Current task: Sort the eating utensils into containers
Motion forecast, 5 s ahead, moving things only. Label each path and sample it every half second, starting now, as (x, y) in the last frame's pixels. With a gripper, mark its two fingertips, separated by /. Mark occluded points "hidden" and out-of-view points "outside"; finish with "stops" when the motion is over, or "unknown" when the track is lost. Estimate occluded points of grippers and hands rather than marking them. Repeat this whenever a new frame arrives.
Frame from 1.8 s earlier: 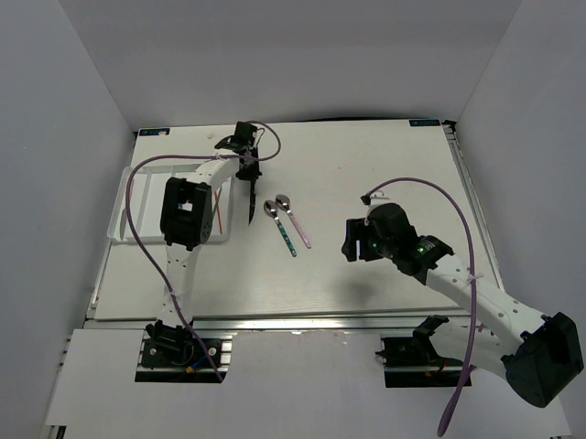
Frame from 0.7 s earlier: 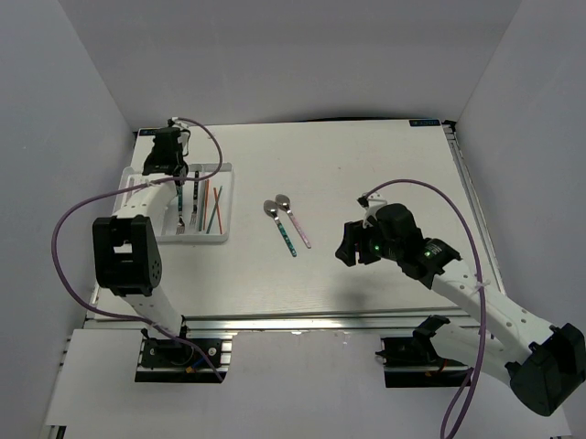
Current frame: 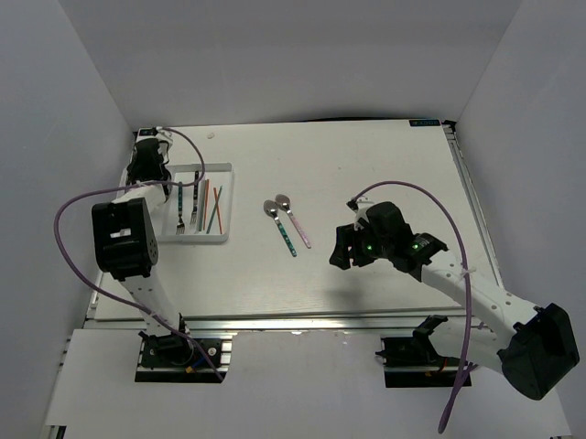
pink-handled spoon: (293, 220) (293, 220) (293, 220) (293, 220) (295, 220) (295, 208) (292, 208) (187, 178) (152, 179) hidden hidden
robot's left gripper: (128, 168)/(131, 169) (126, 180)/(134, 181) (105, 163)/(136, 159) (139, 179)/(163, 162) (169, 198)/(190, 183) (259, 202)/(277, 193) (300, 202)/(300, 202) (197, 167)/(197, 166) (143, 181)/(143, 181) (151, 189)/(158, 190) (137, 179)/(159, 182)
robot's right gripper: (330, 260)/(347, 255) (329, 261)/(346, 255) (323, 256)/(345, 249) (297, 221)/(311, 215) (303, 230)/(304, 229) (303, 224)/(304, 224) (297, 223)/(298, 223) (315, 214)/(338, 213) (322, 232)/(344, 228) (322, 233)/(343, 228) (315, 235)/(338, 231)

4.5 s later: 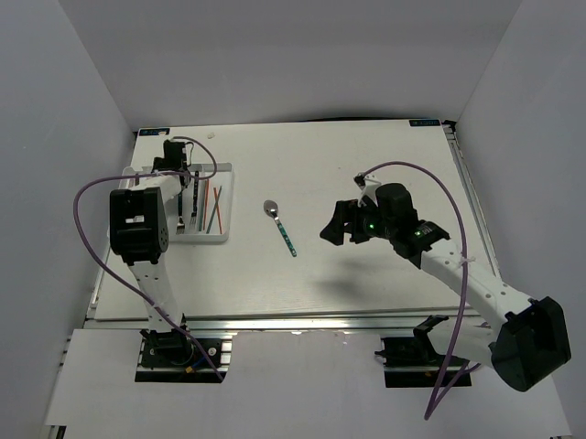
green-handled spoon: (279, 228) (279, 228) (279, 228) (279, 228) (284, 233) (283, 233) (260, 222) (173, 185) (155, 185) (151, 189) hidden
robot's left gripper: (150, 189)/(160, 191) (135, 176)/(158, 178) (138, 184)/(166, 184) (143, 201)/(172, 187) (211, 213)/(232, 200) (266, 211)/(279, 201) (260, 192)/(261, 191) (151, 166)/(153, 166) (148, 172)/(149, 172) (142, 183)/(143, 183) (142, 175)/(157, 178)
robot's right gripper: (321, 233)/(343, 228) (314, 235)/(336, 231) (308, 235)/(331, 230) (275, 234)/(289, 228) (292, 240)/(292, 240) (281, 228)/(282, 228) (276, 231)/(298, 225) (311, 237)/(332, 233) (309, 247)/(329, 241) (306, 251)/(325, 245) (306, 251)/(325, 245)

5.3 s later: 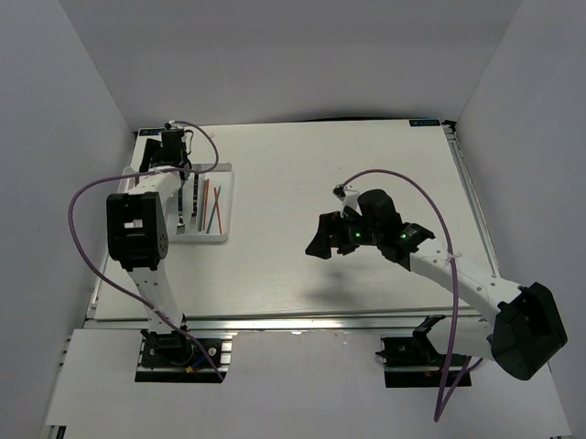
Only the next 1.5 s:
robot's left gripper: (140, 168)/(160, 173) (132, 161)/(164, 154) (114, 218)/(149, 200) (106, 246)/(139, 223)
robot's right gripper: (306, 250)/(325, 243) (317, 228)/(341, 221) (361, 216)/(392, 211) (388, 228)/(422, 225)

